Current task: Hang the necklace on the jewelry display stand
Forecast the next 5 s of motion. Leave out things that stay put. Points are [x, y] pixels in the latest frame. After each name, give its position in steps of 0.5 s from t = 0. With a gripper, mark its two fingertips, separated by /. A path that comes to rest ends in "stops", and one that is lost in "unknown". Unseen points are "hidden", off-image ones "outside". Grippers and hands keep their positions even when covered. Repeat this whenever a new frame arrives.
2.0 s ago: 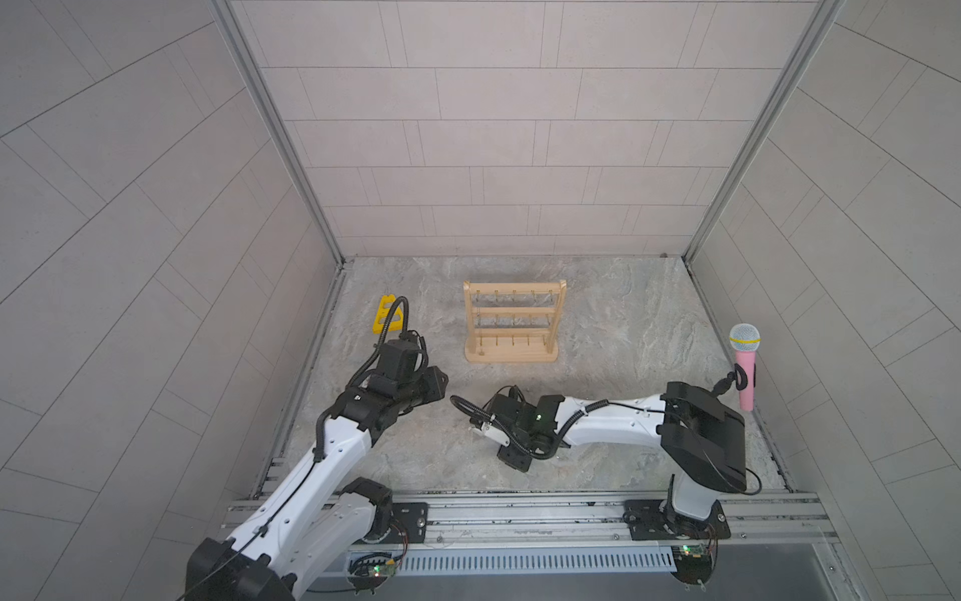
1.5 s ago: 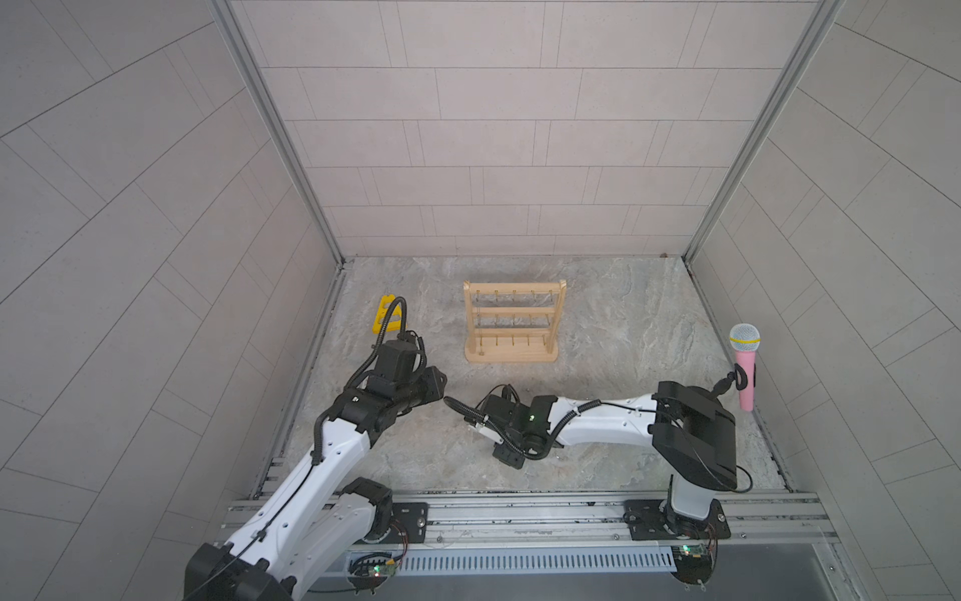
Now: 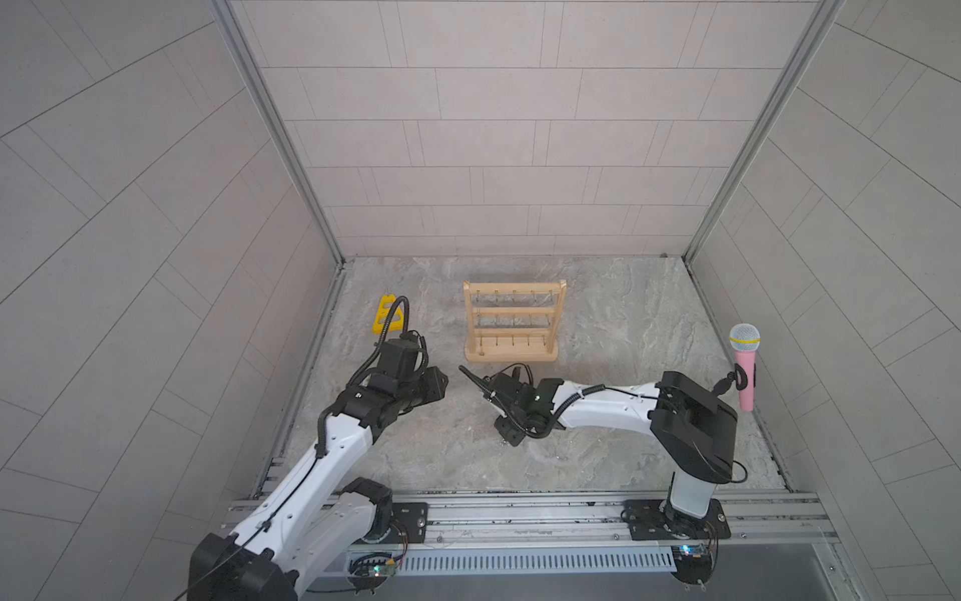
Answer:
right gripper: [505, 433]/[502, 427] [500, 431]/[497, 425] [502, 429]/[499, 423] [510, 422]/[507, 416] [506, 422]/[503, 416] [508, 420]/[505, 414] [510, 417]/[507, 411] [512, 414]/[509, 408] [516, 410]/[513, 404] [520, 405]/[517, 399] [524, 403]/[521, 397]

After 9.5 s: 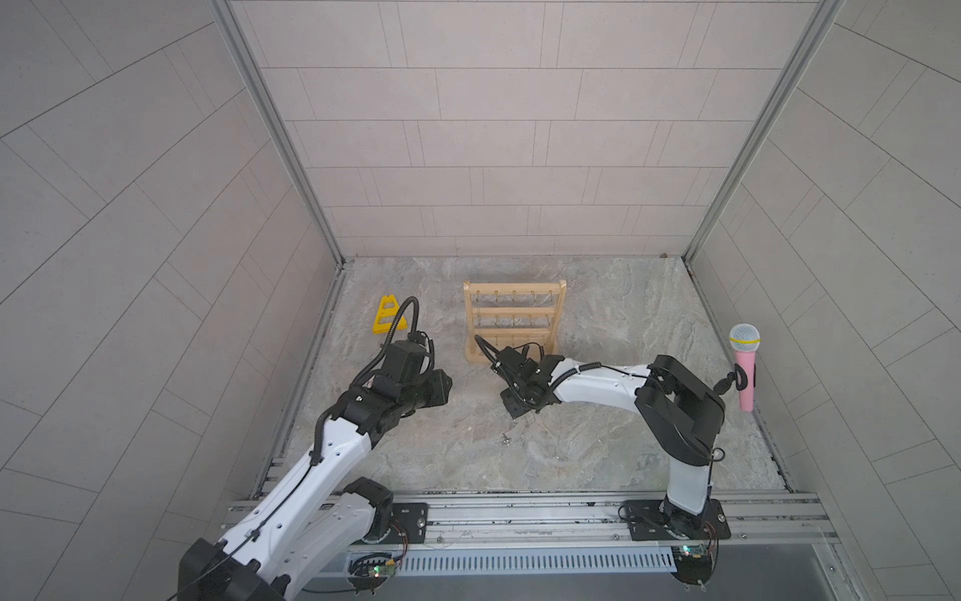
left gripper: [451, 388]/[451, 380] [451, 388]/[451, 380] [451, 388]/[451, 380] [451, 388]/[451, 380] [470, 394]/[470, 389] [486, 390]/[486, 386] [482, 387]/[482, 383] [474, 386]/[474, 382] stops
right gripper: [512, 409]/[509, 403] [513, 407]/[510, 401] [514, 406]/[511, 400] [515, 404]/[512, 398] [522, 395]/[520, 391] [529, 395]/[526, 391] [531, 409]/[528, 404] [528, 418]/[525, 413] [527, 418]/[524, 413] [525, 414]/[522, 410] [520, 424]/[517, 419]

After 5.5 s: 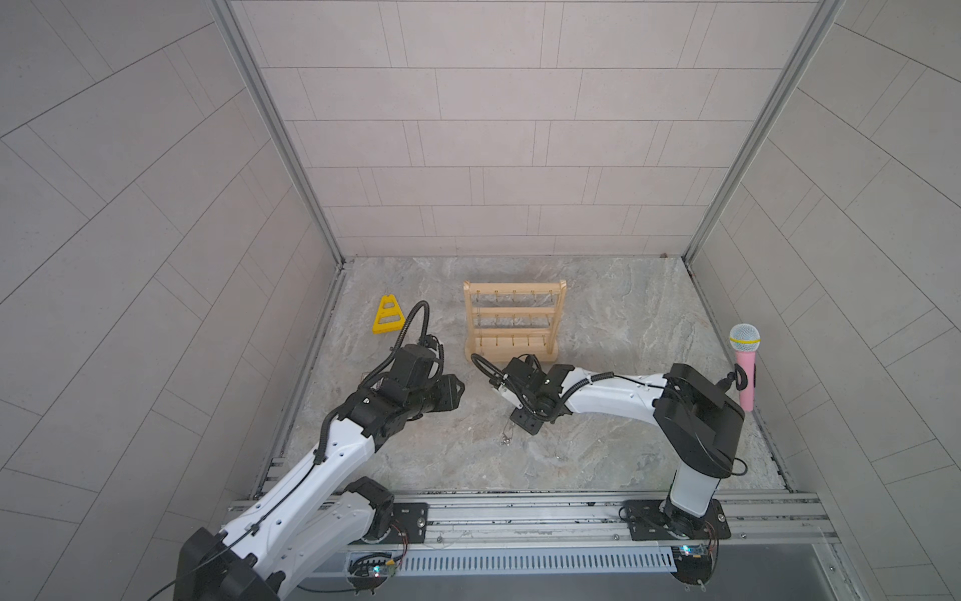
left gripper: [464, 391]/[464, 386] [463, 391]/[463, 386] [465, 392]/[465, 387] [467, 393]/[467, 388] [478, 399]/[478, 395] [502, 413]/[502, 408] [518, 421]/[518, 416] [520, 421]/[520, 416] [523, 420]/[523, 416] [525, 419]/[525, 415] [515, 412]/[515, 408]
right gripper: [522, 424]/[520, 419] [518, 421]/[515, 416] [521, 419]/[518, 414] [524, 417]/[521, 413] [526, 415]/[523, 411] [528, 413]/[525, 409] [529, 411]/[526, 406] [530, 409]/[526, 404] [530, 407]/[527, 402] [529, 405]/[526, 400] [535, 411]/[532, 407]

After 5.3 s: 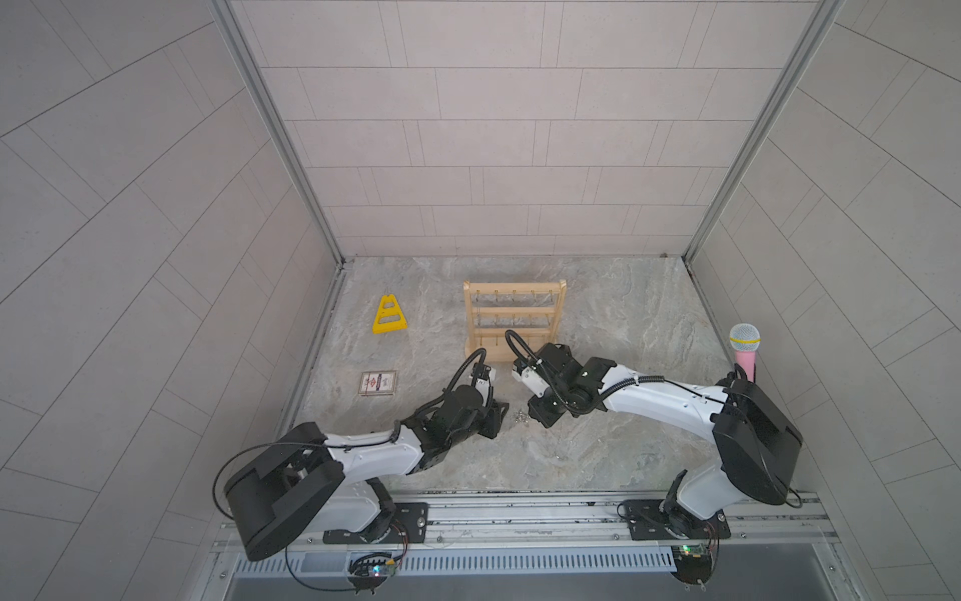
left gripper: [508, 407]/[508, 403] [480, 398]/[480, 394] [480, 400]/[480, 395] [480, 401]/[480, 397] [491, 406]/[491, 401] [511, 406]/[511, 401] [522, 406]/[516, 397] stops
right gripper: [539, 416]/[536, 412] [532, 422]/[529, 418] [524, 421]/[521, 416] [526, 421]/[522, 416] [529, 416]/[526, 411] [529, 406]/[526, 401] stops

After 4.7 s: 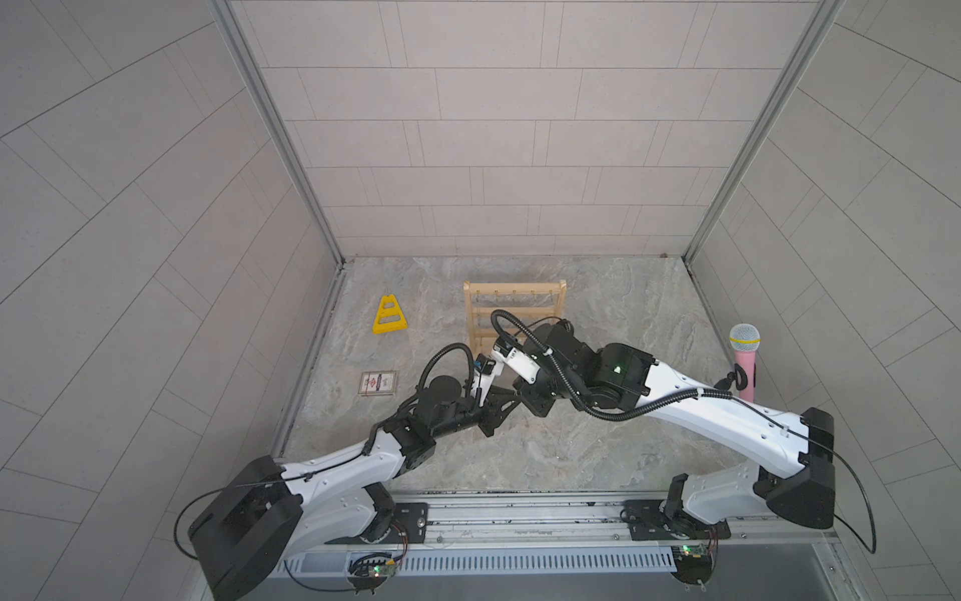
thin silver necklace: [526, 416] [524, 416] [523, 416] [522, 416] [526, 413] [529, 408] [532, 404] [531, 403] [530, 398] [531, 387] [531, 384]
left gripper: [521, 400]/[517, 392] [520, 398]/[518, 393] [518, 397]/[518, 394] [517, 397]/[517, 394] [526, 399]/[526, 396] [532, 398]/[532, 395] [534, 396]/[534, 393] [533, 395]/[533, 392] [532, 390]/[532, 387] [534, 378]/[534, 375] [532, 375]/[532, 372]
right gripper: [526, 401]/[522, 397] [524, 402]/[521, 398] [523, 403]/[520, 398] [525, 406]/[517, 394] [529, 403]/[518, 387] [534, 397]/[522, 382] [539, 391]/[527, 378] [539, 386]/[525, 375] [538, 384]/[525, 375] [538, 386]/[532, 368] [537, 383]/[529, 363]

